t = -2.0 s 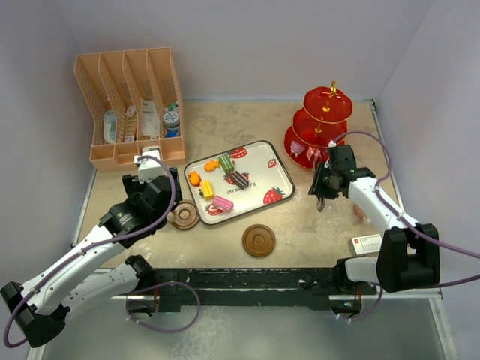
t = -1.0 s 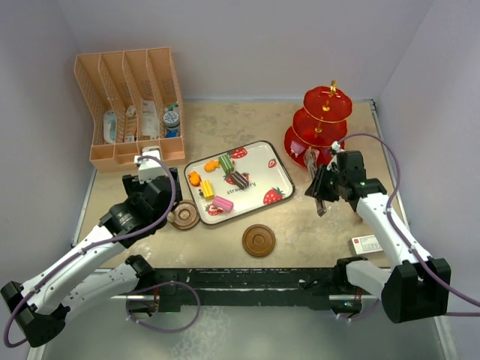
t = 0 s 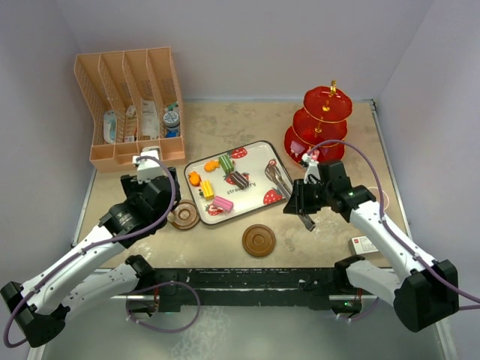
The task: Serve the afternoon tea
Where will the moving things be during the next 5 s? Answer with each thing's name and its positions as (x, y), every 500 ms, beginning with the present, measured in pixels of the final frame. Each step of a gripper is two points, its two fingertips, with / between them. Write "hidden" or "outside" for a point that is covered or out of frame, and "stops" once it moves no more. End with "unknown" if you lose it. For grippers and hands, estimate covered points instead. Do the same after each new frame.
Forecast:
metal tongs: (289, 196) (283, 196) (274, 196) (270, 194) (266, 193) (264, 193) (263, 196) (265, 196) stops
robot's right gripper: (284, 210)/(289, 210) (280, 210)/(286, 209) (271, 211)/(277, 210) (266, 207)/(272, 206) (263, 205)/(269, 204) (262, 207)/(268, 206) (261, 211)/(267, 210) (263, 211)/(270, 210) (262, 215)/(269, 214) (260, 216)/(265, 215) (266, 213)/(270, 212)

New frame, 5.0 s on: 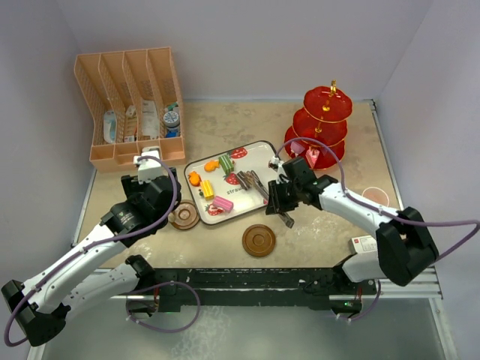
metal tongs: (267, 197) (278, 201) (266, 205) (261, 208) (260, 208) (259, 208) (259, 207) (260, 205) (277, 187) (307, 153) (312, 150)
brown striped chocolate cake: (244, 180) (259, 180) (251, 181) (247, 183) (246, 184) (246, 184) (246, 183) (246, 181) (266, 158) (303, 120) (308, 121)
robot's right gripper: (267, 212)/(272, 211) (278, 215)/(283, 214) (270, 221)/(275, 219) (264, 224)/(270, 222) (258, 224)/(266, 221) (258, 224)/(266, 221) (258, 220)/(267, 217) (259, 224)/(266, 221) (270, 204)/(276, 203) (302, 169)/(308, 169) (306, 162)/(311, 163)

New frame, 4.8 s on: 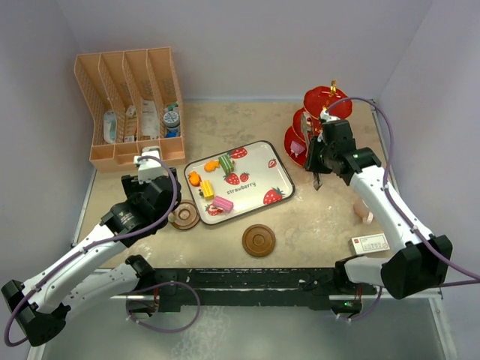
metal tongs: (312, 151) (313, 148) (314, 146) (314, 145) (314, 145) (315, 146) (316, 147) (317, 148) (317, 150) (315, 154) (309, 163)
robot's right gripper: (305, 165)/(311, 166) (306, 161)/(312, 162) (309, 155)/(314, 156) (307, 156)/(312, 157) (307, 156)/(315, 157) (309, 156)/(315, 157) (310, 158)/(317, 158) (309, 157)/(317, 158) (310, 159)/(318, 161) (308, 168)/(316, 169) (302, 175)/(309, 176)

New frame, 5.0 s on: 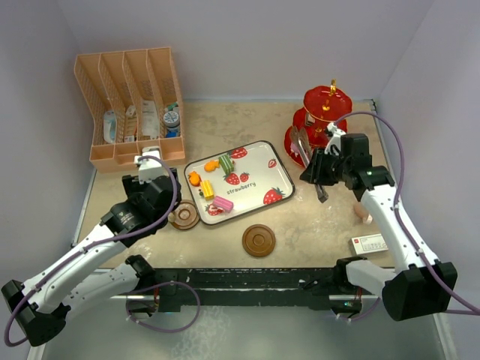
metal tongs: (309, 164) (282, 176) (258, 185) (251, 183) (245, 182) (245, 183) (245, 183) (251, 182) (257, 194) stops
green striped cake: (226, 164) (226, 164) (226, 164) (226, 164) (226, 164) (226, 164) (226, 164) (235, 162) (243, 168) stops
robot's right gripper: (302, 176)/(309, 177) (276, 193)/(283, 192) (253, 197)/(260, 196) (245, 197)/(252, 196) (242, 197)/(249, 197) (242, 198)/(249, 197) (243, 199)/(250, 198) (252, 196)/(257, 195) (261, 208)/(266, 206) (255, 210)/(262, 207) (259, 198)/(267, 197)

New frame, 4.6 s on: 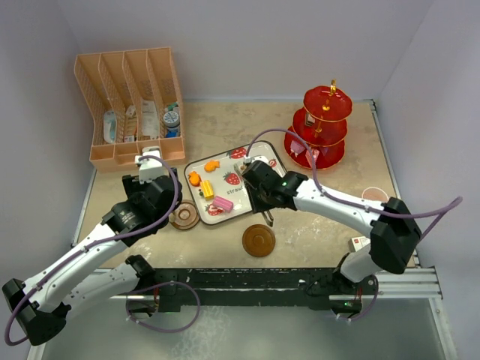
metal tongs: (256, 193) (257, 191) (257, 189) (258, 188) (258, 188) (259, 188) (259, 187) (259, 187) (259, 188) (259, 188) (284, 185)
green striped cake: (243, 170) (242, 171) (242, 171) (241, 172) (241, 172) (241, 172) (241, 172) (241, 172) (241, 172) (243, 171) (274, 159)
robot's right gripper: (254, 207)/(261, 205) (261, 199)/(269, 197) (259, 203)/(268, 201) (260, 200)/(267, 197) (261, 200)/(268, 198) (261, 203)/(269, 200) (261, 198)/(269, 195) (260, 201)/(268, 198) (260, 203)/(268, 199) (261, 202)/(267, 200) (270, 197)/(276, 196)

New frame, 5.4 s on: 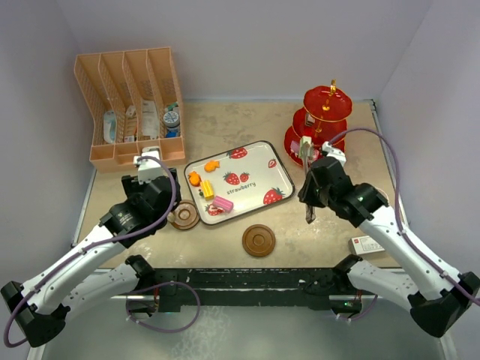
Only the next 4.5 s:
metal tongs: (308, 181) (333, 169) (334, 158) (333, 152) (332, 150) (332, 148) (331, 145) (333, 151) (332, 162) (327, 174)
green striped cake: (306, 146) (335, 138) (332, 131) (330, 128) (329, 126) stops
robot's right gripper: (301, 193)/(306, 194) (322, 181)/(328, 184) (325, 168)/(330, 170) (324, 161)/(329, 163) (325, 156)/(330, 158) (323, 156)/(329, 159) (323, 151)/(330, 154) (325, 158)/(333, 161) (326, 170)/(333, 173) (317, 183)/(323, 184)

